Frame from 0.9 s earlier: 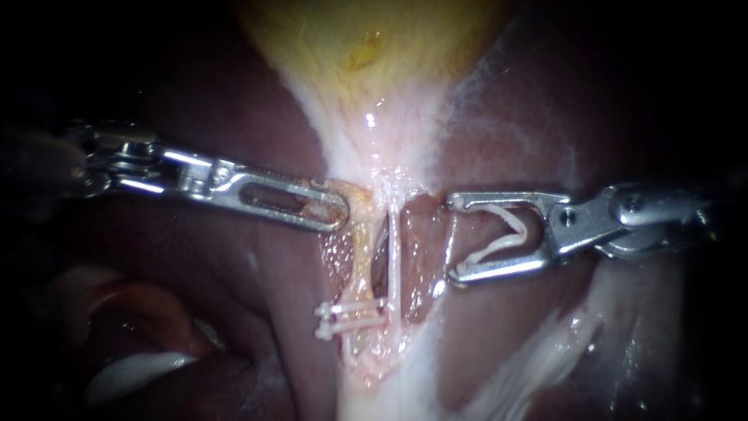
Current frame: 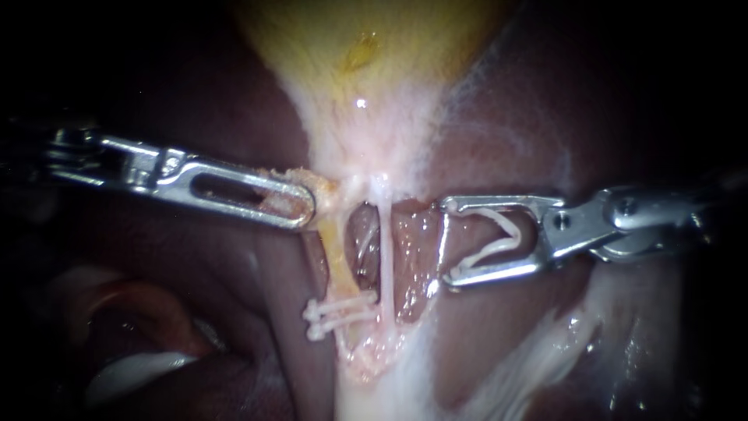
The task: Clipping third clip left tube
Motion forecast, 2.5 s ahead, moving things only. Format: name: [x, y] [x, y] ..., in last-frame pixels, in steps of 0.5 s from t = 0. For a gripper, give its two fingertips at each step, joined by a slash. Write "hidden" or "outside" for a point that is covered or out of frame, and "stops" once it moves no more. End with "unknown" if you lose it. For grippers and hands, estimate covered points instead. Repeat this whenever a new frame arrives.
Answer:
white surgical clip: [483, 242] [415, 255] [361, 275] [333, 277] [336, 263] [338, 254]
right gripper: [443, 203]/[445, 282] [381, 221]/[376, 295] [331, 242]/[324, 312] [294, 251]/[299, 316] [297, 241]/[300, 290] [298, 242]/[300, 269]

